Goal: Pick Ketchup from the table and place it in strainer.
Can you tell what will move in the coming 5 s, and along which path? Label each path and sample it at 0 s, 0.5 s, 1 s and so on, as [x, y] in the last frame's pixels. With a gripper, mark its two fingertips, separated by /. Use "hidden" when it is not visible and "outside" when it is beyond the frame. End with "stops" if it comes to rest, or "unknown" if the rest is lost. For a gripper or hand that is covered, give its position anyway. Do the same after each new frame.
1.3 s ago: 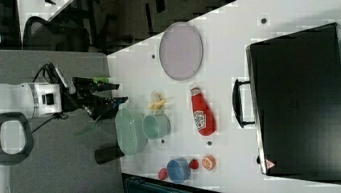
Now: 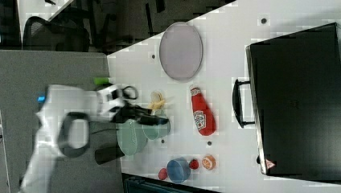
red ketchup bottle: [202, 112] [202, 112] [202, 112] [201, 112] [198, 109] [176, 114] [147, 122] [117, 130] [115, 134] [129, 135] [131, 135]
black two-finger gripper: [168, 121]/[152, 111] [182, 119]/[167, 111] [196, 117]/[183, 111] [208, 114]/[196, 111] [206, 113]/[193, 109] [185, 118]/[173, 115] [154, 127]/[144, 124] [124, 136]/[115, 133] [117, 139]/[108, 136] [123, 141]/[112, 136] [123, 133]/[113, 119]

